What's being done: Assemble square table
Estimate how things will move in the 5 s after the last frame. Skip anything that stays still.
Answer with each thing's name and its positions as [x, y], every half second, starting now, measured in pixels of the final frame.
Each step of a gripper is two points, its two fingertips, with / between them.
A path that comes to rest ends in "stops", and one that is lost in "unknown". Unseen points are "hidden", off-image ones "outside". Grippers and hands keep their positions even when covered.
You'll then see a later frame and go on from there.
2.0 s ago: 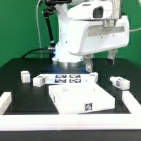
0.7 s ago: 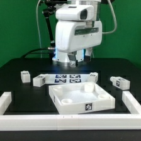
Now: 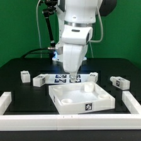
white square tabletop: [79, 97] [79, 97] [79, 97] [79, 97] [79, 97] [77, 98] [81, 99] [90, 102] [100, 105] [102, 106] [102, 106]
gripper: [74, 79]/[77, 71] [74, 81]/[74, 73] [71, 87]/[68, 79] [72, 92]/[70, 84] [72, 91]/[70, 86] [71, 89]/[71, 88] [72, 89]/[72, 88] [98, 95]/[97, 94] [99, 96]/[98, 95] [100, 100]/[97, 91] [100, 100]/[96, 91]

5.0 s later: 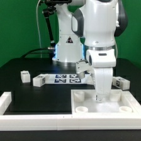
white table leg: [121, 83] [121, 83] [121, 83] [121, 83] [121, 83] [121, 83] [121, 83] [121, 83] [120, 83] [120, 82] [117, 69]
gripper: [100, 100]/[96, 91] [107, 88]/[108, 80] [123, 84]/[131, 78] [126, 82]/[140, 78] [122, 81]/[136, 78] [119, 81]/[132, 78] [118, 83]/[132, 80] [116, 85]/[130, 82] [120, 84]/[126, 83] [120, 84]/[126, 83] [114, 66]/[121, 64]

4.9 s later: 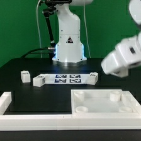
white table leg: [118, 71] [115, 63] [115, 61] [111, 61] [115, 71] [115, 76] [115, 81] [119, 83] [124, 92] [126, 94] [126, 96]
gripper: [117, 72]/[124, 70] [113, 63]/[120, 62] [111, 59]/[119, 57] [107, 57]/[115, 56] [108, 68]/[118, 65] [119, 70]/[129, 66] [109, 77]/[119, 75] [113, 79]/[123, 76] [116, 87]/[126, 85] [121, 88]/[131, 86] [119, 92]/[130, 90]

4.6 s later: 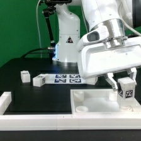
white table leg: [126, 95] [126, 96] [126, 96] [126, 97] [126, 97] [127, 97] [127, 97] [127, 97] [128, 97] [129, 98] [125, 95]
gripper: [120, 90]/[130, 87] [119, 92]/[130, 90] [113, 94]/[135, 89] [113, 94]/[136, 89] [114, 89]/[139, 82] [123, 87]/outside [119, 88]/outside [116, 91]/outside [118, 95]/outside [123, 92]/[137, 91] [121, 88]/[131, 88]

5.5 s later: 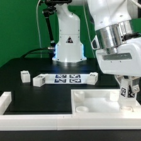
white table leg: [128, 94] [126, 95] [126, 96] [125, 95] [125, 96] [125, 97] [126, 96] stops
gripper: [126, 90]/[133, 92] [120, 89]/outside [114, 90]/[140, 86] [118, 91]/[134, 88] [117, 91]/[129, 91] [117, 91]/[123, 92] [117, 89]/[134, 91] [113, 91]/[139, 89] [118, 90]/[139, 88] [121, 90]/[133, 90] [123, 90]/[131, 92]

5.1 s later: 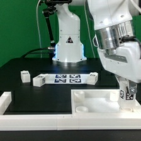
gripper: [125, 90]/[131, 92] [123, 89]/[133, 93] [117, 91]/[140, 92] [113, 95]/[140, 91] [121, 94]/[133, 93] [121, 93]/[131, 95] [123, 92]/[130, 96] [116, 91]/[139, 95] [115, 95]/outside [116, 95]/[140, 92] [121, 94]/[134, 94]

